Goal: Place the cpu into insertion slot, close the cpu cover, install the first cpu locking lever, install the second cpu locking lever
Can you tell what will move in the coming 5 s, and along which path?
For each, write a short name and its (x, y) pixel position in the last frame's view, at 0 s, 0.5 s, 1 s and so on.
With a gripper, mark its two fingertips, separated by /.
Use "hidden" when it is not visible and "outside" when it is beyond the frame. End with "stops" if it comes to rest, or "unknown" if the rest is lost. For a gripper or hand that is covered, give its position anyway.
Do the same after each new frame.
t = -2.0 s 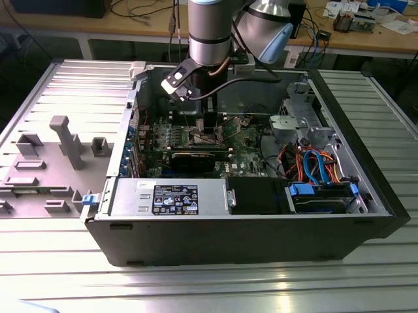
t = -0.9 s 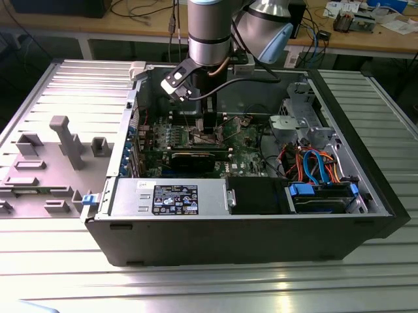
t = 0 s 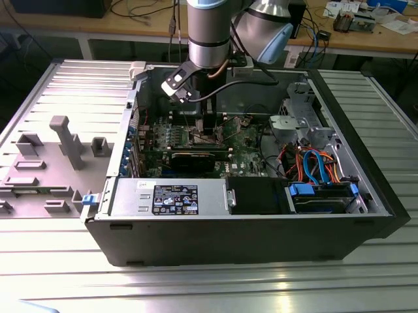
gripper: (207, 137)/(206, 125) (205, 141)/(204, 129) (205, 143)/(204, 131) stops

